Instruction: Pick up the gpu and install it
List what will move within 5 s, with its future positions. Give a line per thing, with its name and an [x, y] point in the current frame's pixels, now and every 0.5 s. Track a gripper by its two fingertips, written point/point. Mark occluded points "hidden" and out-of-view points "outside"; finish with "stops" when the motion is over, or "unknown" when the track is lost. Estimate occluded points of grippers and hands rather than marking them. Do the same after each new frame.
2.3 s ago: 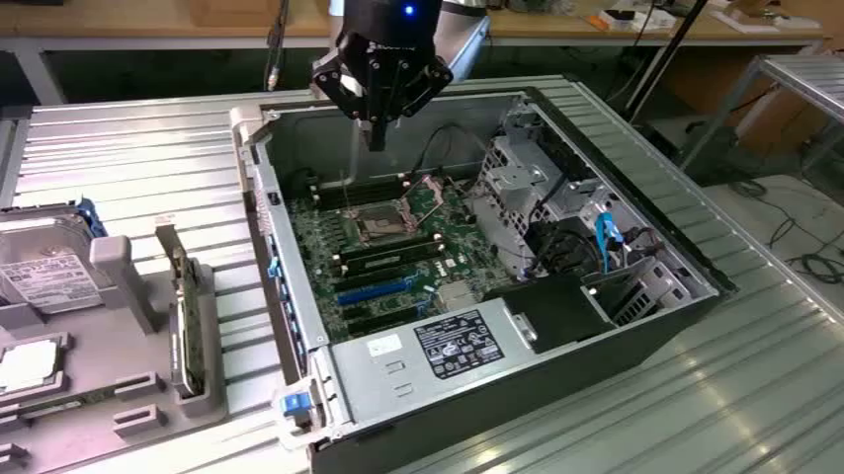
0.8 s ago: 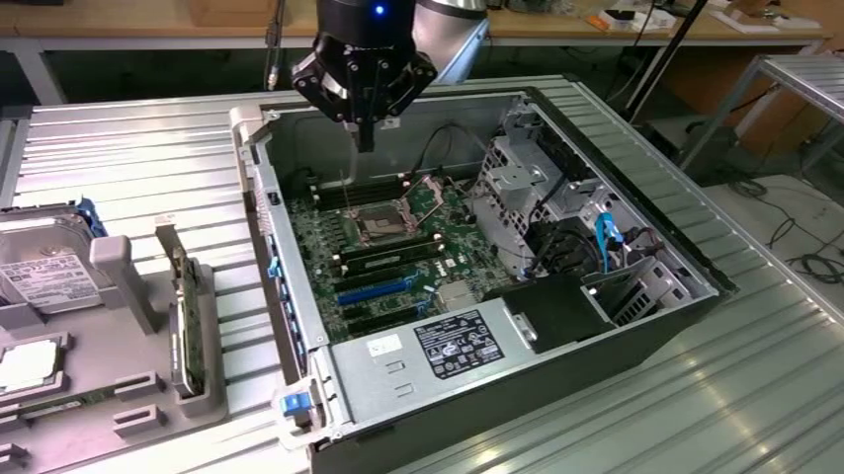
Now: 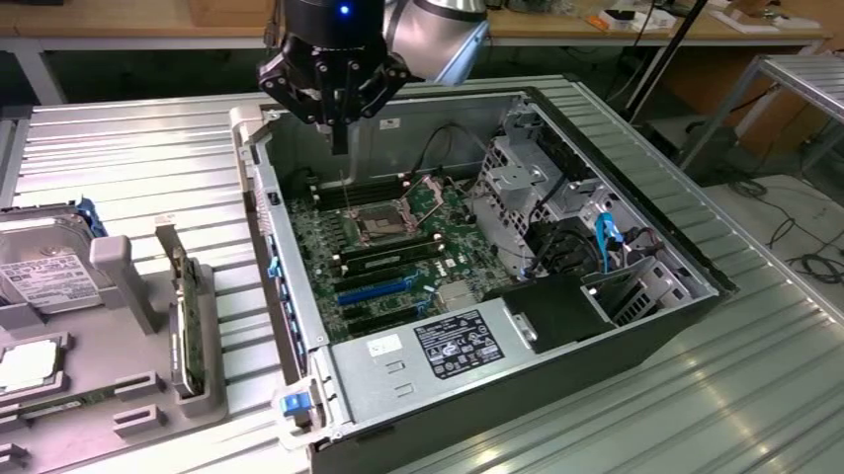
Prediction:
black robot gripper: [336, 153]/[344, 153] [313, 155]/[321, 155] [290, 158]/[298, 158] [269, 160]/[277, 160] [253, 162]/[261, 162] [236, 164]/[245, 163] [220, 166]/[229, 165] [204, 168]/[213, 166] [186, 170]/[196, 168] [169, 172]/[179, 170] [152, 174]/[162, 172]

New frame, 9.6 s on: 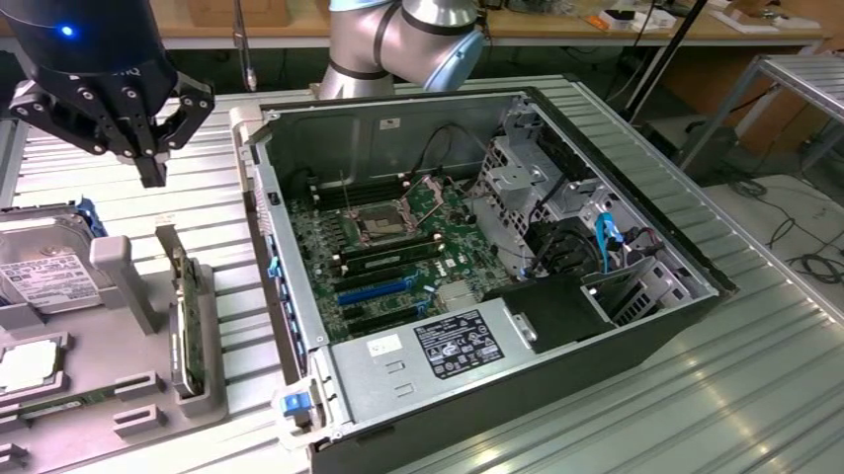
black robot gripper: [149, 186]/[160, 184] [148, 189]/[159, 188] [148, 193]/[158, 192] [147, 197]/[157, 195] [146, 200]/[157, 199] [147, 205]/[159, 204] [148, 212]/[160, 209] [149, 226]/[161, 223] [150, 235]/[162, 233] [150, 240]/[162, 237] [151, 242]/[163, 240]

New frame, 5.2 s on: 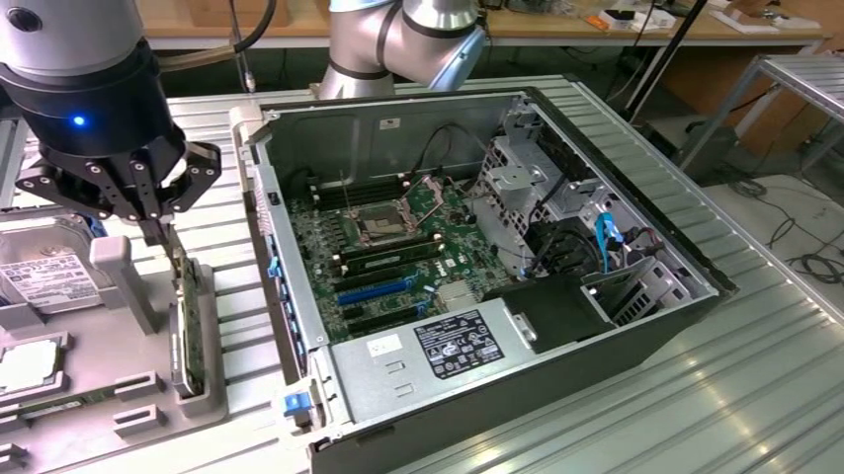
black robot gripper: [152, 244]/[164, 241] [152, 244]/[164, 242] [148, 245]/[168, 242] [140, 246]/[176, 242] [139, 247]/[177, 243] [139, 250]/[177, 246] [139, 253]/[177, 249] [139, 254]/[177, 251] stops

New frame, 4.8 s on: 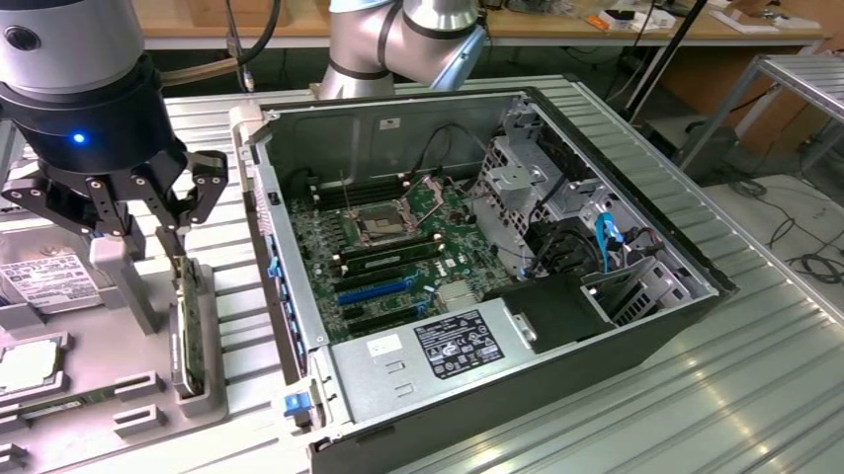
black robot gripper: [139, 258]/[177, 254] [139, 263]/[177, 259] [139, 267]/[177, 263] [139, 272]/[178, 268] [139, 276]/[178, 272] [139, 278]/[178, 274] [139, 278]/[178, 274] [139, 279]/[178, 275] stops

